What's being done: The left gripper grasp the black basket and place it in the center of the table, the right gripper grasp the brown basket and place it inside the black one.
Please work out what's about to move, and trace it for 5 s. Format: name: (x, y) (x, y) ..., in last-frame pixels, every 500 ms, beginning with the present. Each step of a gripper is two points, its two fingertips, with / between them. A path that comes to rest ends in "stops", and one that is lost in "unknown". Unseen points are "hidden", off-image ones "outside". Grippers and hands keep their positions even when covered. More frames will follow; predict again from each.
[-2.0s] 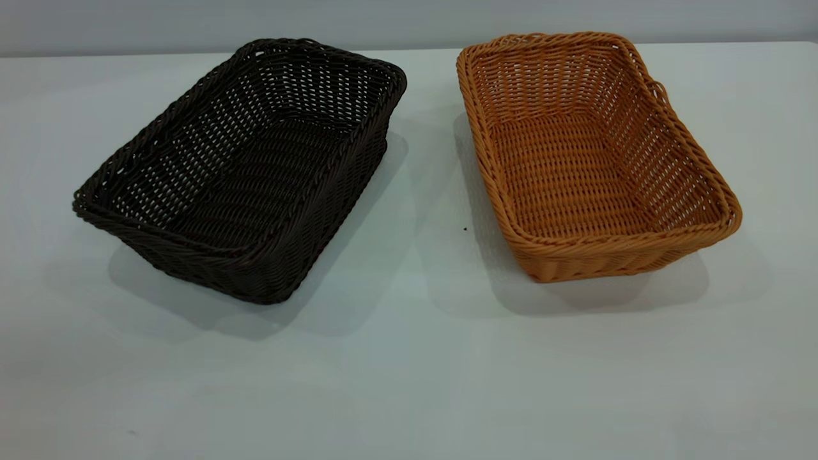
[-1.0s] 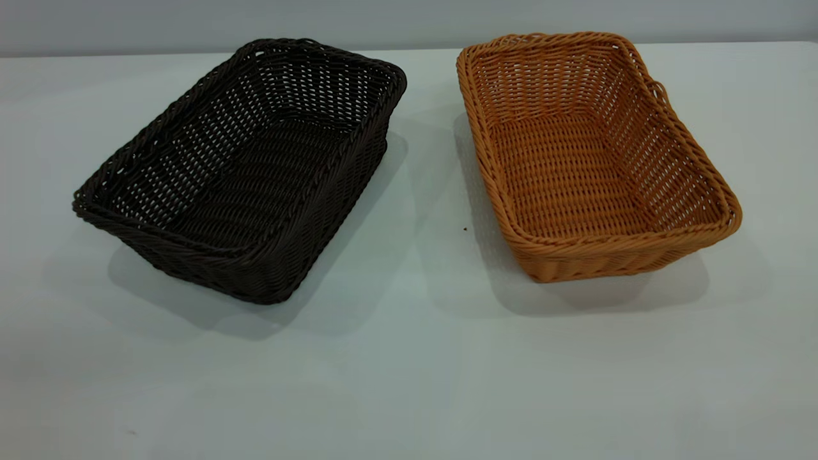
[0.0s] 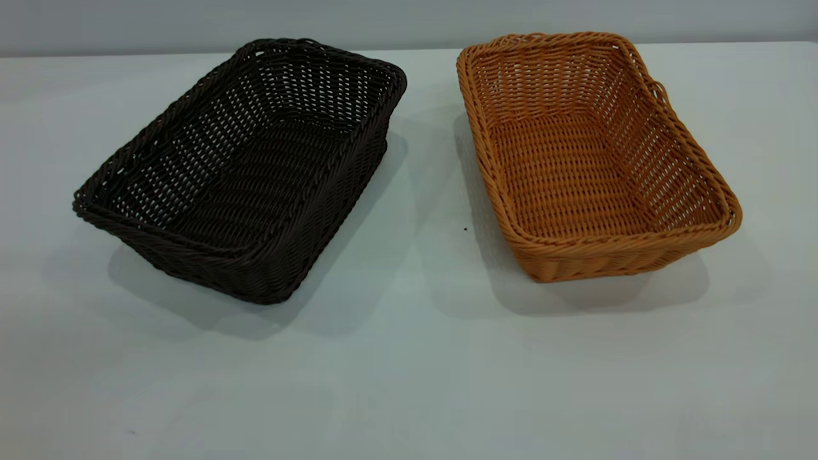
black wicker basket: (245, 170) (245, 170) (245, 170) (245, 170) (245, 170) (254, 159) (258, 149) (246, 141) (235, 133) (232, 126) (231, 120)
robot's left gripper: outside outside outside (84, 32)/(136, 39) (141, 102)/(184, 111) (187, 140)/(209, 146) (203, 108)/(209, 110) (189, 80)/(195, 83) (189, 80)/(195, 82) (191, 74)/(196, 77) (195, 57)/(200, 60)
robot's right gripper: outside outside outside outside outside outside outside outside (684, 194)/(723, 248) (616, 218)/(640, 269) (616, 250)/(633, 289)

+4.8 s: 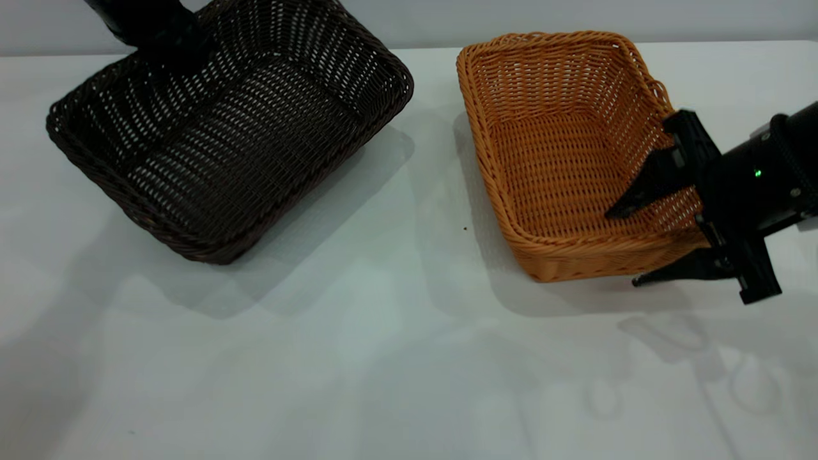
black wicker basket: (231, 123) (232, 118) (278, 154) (325, 191) (362, 225) (367, 253) (368, 261) (368, 261) (367, 262) stops
brown wicker basket: (589, 157) (587, 153) (621, 102) (654, 51) (680, 12) (678, 10) (663, 12) (521, 66) (438, 118) (400, 160) (362, 202)
robot's left gripper: (193, 66)/(198, 69) (196, 52)/(201, 56) (201, 55)/(204, 60) (321, 92)/(321, 98) (379, 147)/(379, 154) (379, 142)/(379, 180) (251, 49)/(275, 79) (105, 19)/(144, 25) (82, 16)/(122, 17) stops
robot's right gripper: (614, 228)/(634, 276) (632, 249)/(638, 261) (673, 155)/(675, 163) (725, 92)/(727, 101) (739, 79)/(741, 87) (738, 78)/(740, 86) (747, 74)/(749, 82) (647, 110)/(652, 118) (551, 199)/(559, 205) (525, 197)/(533, 201) (526, 193)/(534, 196)

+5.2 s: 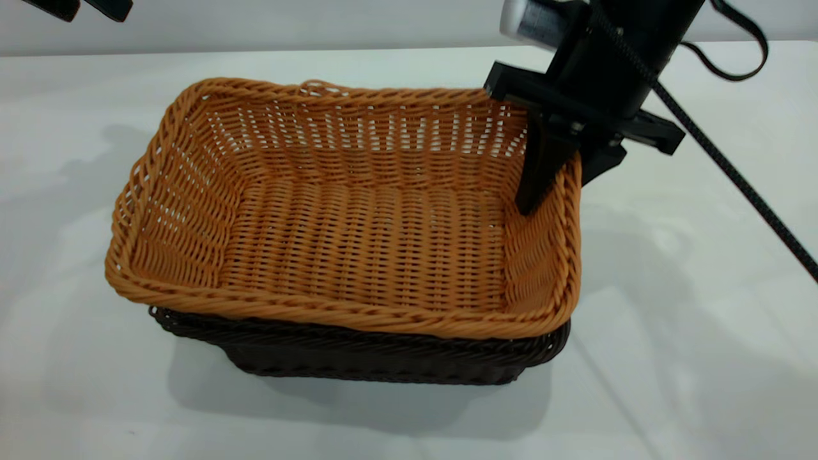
brown wicker basket: (350, 216) (355, 223) (360, 230) (364, 235) stops
robot's left gripper: (84, 16)/(124, 16) (84, 17)/(124, 17) outside outside outside outside stops
robot's right gripper: (525, 210)/(534, 212) (501, 202)/(542, 212) (540, 131)/(600, 131) outside outside stops

